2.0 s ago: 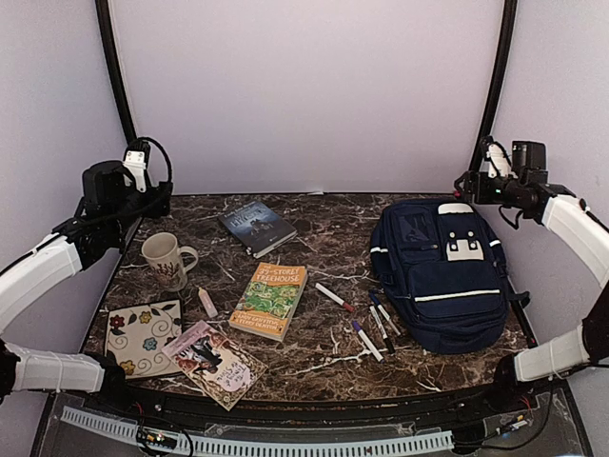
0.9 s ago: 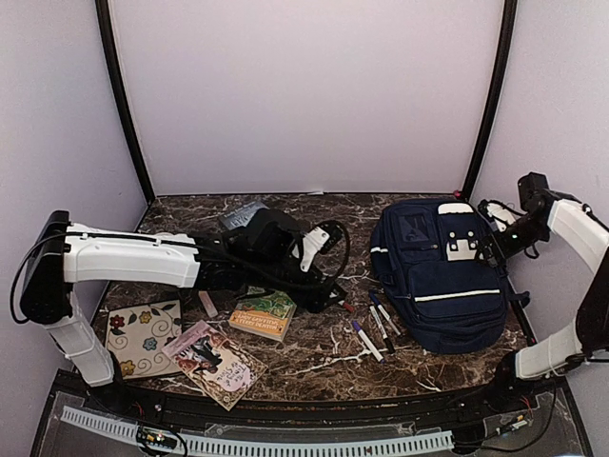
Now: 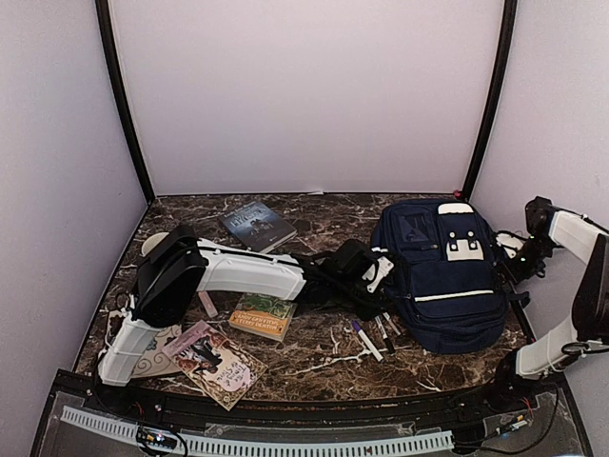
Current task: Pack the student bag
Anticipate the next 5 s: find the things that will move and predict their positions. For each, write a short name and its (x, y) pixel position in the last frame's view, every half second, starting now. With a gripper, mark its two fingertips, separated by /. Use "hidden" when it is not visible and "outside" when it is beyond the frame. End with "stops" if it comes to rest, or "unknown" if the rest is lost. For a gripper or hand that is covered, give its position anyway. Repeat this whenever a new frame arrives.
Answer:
navy backpack: (441, 274) (441, 274) (441, 274) (432, 272) (407, 266) stops
purple-capped marker: (367, 340) (366, 340) (358, 351) stops
black-capped marker: (382, 329) (371, 336) (360, 346) stops
blue-capped marker: (384, 313) (374, 319) (353, 334) (346, 339) stops
robot's left gripper: (380, 302)/(388, 310) (385, 310)/(391, 316) (354, 329)/(360, 336) (355, 308)/(367, 324) (339, 285)/(358, 305) (262, 298)/(290, 310) (194, 345)/(222, 340) (181, 370)/(211, 359) (175, 382)/(201, 366) (185, 376)/(204, 358) (185, 386)/(203, 368)
robot's right gripper: (495, 290)/(520, 274) (493, 290)/(518, 276) (488, 294)/(513, 281) (479, 307)/(502, 303) (448, 299)/(470, 294) (460, 252)/(485, 243) (388, 253)/(402, 234) (336, 300)/(341, 279) (330, 317)/(333, 291) stops

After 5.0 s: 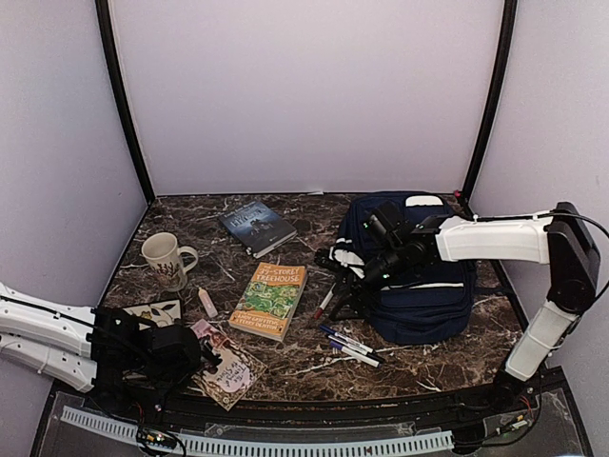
pink Taming of the Shrew book: (215, 364) (224, 353) (234, 330) (253, 307) (282, 279) (319, 276) (326, 275) (331, 274) (334, 255) (328, 196) (331, 176)
robot's left gripper: (186, 385)/(203, 367) (200, 364)/(208, 353) (220, 328)/(222, 326) (237, 301)/(239, 300) (267, 268)/(269, 270) (305, 266)/(306, 270) (311, 272)/(312, 275) (311, 264)/(317, 281) (322, 278)/(323, 280) (320, 204)/(321, 205) (329, 185)/(330, 185)
robot's right gripper: (331, 319)/(334, 293) (331, 323)/(334, 298) (330, 321)/(333, 297) (332, 294)/(336, 271) (343, 236)/(339, 220) (349, 231)/(339, 205) (344, 257)/(333, 239) (337, 248)/(336, 246) (349, 235)/(345, 225) (391, 191)/(394, 184) (368, 201)/(370, 195)

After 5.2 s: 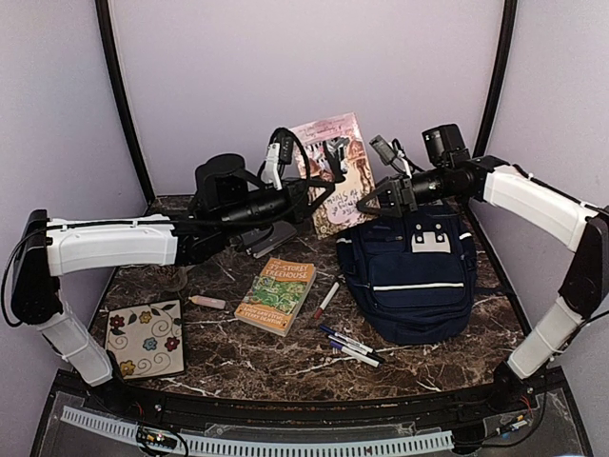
pink Taming of the Shrew book: (334, 175) (339, 188) (338, 226) (331, 255) (325, 231) (313, 177) (316, 139) (320, 129) (323, 139) (324, 181) (325, 224)
robot's left gripper: (331, 188)/(333, 188) (309, 200)/(329, 206) (289, 177)/(311, 201) (314, 215)/(322, 233) (318, 231)/(319, 233) (280, 166)/(281, 167) (283, 139)/(284, 138) (291, 141)/(292, 140) (294, 158)/(301, 151) (284, 185)/(302, 186) (303, 208)/(311, 209)
robot's right gripper: (359, 206)/(359, 203) (365, 209)/(365, 208) (369, 245)/(369, 243) (369, 257)/(369, 255) (368, 256)/(364, 237) (400, 169)/(404, 161) (373, 154)/(363, 160) (348, 141)/(338, 146) (344, 148)/(343, 148) (352, 204)/(351, 204) (349, 231)/(348, 230)

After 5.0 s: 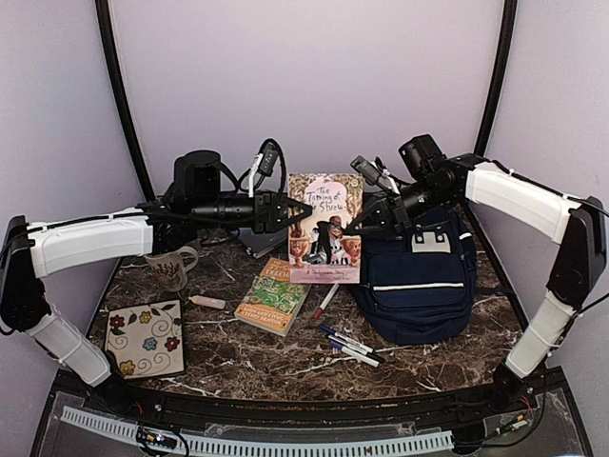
pink Taming of the Shrew book: (325, 228) (325, 220) (324, 196) (328, 197) (333, 201) (333, 204) (330, 204) (358, 192) (425, 193) (473, 201) (470, 209)
robot's left gripper: (306, 211)/(311, 212) (308, 203)/(309, 203) (303, 180)/(304, 180) (307, 184)/(307, 184) (312, 184)/(312, 183) (308, 189)/(309, 188) (308, 187)/(309, 187) (310, 196)/(316, 192) (351, 231)/(365, 241) (413, 305)/(417, 321) (410, 300)/(416, 316)
robot's right gripper: (349, 231)/(348, 230) (358, 222)/(355, 219) (364, 218)/(356, 218) (364, 227)/(356, 230) (356, 225)/(346, 230) (359, 228)/(355, 229) (355, 223)/(352, 226) (359, 219)/(358, 220) (446, 207)/(447, 207) (482, 224)/(483, 224) (479, 232)/(481, 231)

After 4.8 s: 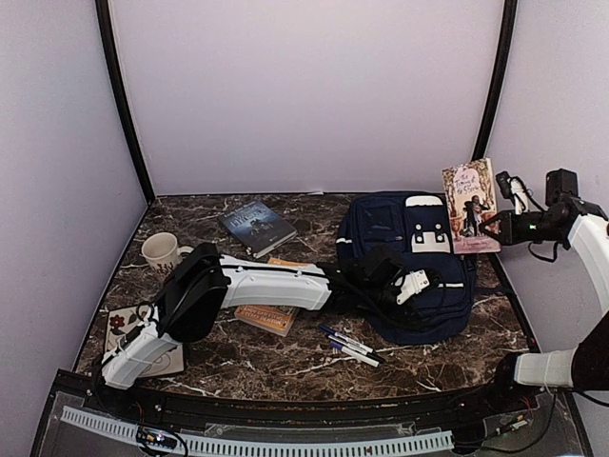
navy backpack: (407, 266) (406, 265) (405, 265) (405, 265) (404, 260) (400, 251) (397, 243) (398, 239) (397, 240) (398, 237) (402, 244)
pink Taming of the Shrew book: (471, 208) (468, 214) (467, 216) (467, 216) (462, 215) (452, 212) (442, 210) (429, 228) (429, 247) (424, 261) (411, 263)
robot's left gripper: (411, 303)/(417, 318) (407, 294)/(411, 314) (409, 297)/(411, 312) (413, 309)/(414, 325) (414, 306)/(414, 308) (401, 243)/(403, 245) (391, 191)/(393, 193) (387, 185)/(389, 186) (385, 188)/(387, 189) (380, 177)/(382, 178) (405, 185)/(407, 187)
robot's right gripper: (481, 227)/(482, 227) (478, 235)/(479, 234) (478, 235)/(479, 235) (478, 236)/(480, 236) (479, 229)/(480, 229) (483, 213)/(483, 213) (460, 234)/(460, 234) (445, 245)/(445, 246) (443, 261)/(443, 263) (447, 278)/(447, 279) (426, 273)/(426, 275)

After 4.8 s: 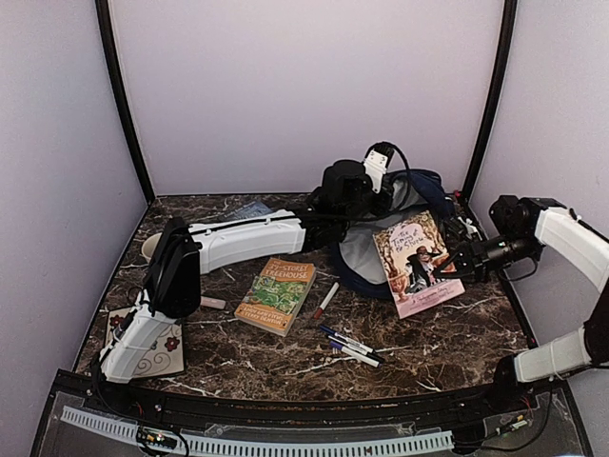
navy backpack: (399, 236) (404, 251) (403, 254) (403, 255) (411, 257) (414, 262) (414, 268) (414, 269) (414, 269) (410, 265) (408, 264)
pink Taming of the Shrew book: (419, 264) (404, 261) (401, 252) (401, 238) (410, 243) (415, 250) (416, 257) (416, 259) (416, 260) (407, 245) (403, 239)
robot's left gripper: (388, 180)/(391, 181) (420, 201)/(422, 202) (420, 210)/(422, 211) (420, 215)/(422, 217) (414, 206)/(416, 208) (418, 207)/(420, 209) (421, 217)/(424, 219) (418, 221)/(421, 223) (419, 222)/(421, 223) (415, 222)/(417, 223) (413, 219)/(415, 220)
robot's right gripper: (435, 275)/(435, 276) (419, 271)/(420, 272) (417, 270)/(417, 271) (411, 253)/(417, 262) (427, 257)/(440, 262) (441, 283)/(450, 273) (440, 290)/(448, 272) (444, 302)/(448, 280) (441, 302)/(443, 279) (432, 285)/(438, 266) (428, 271)/(439, 253)

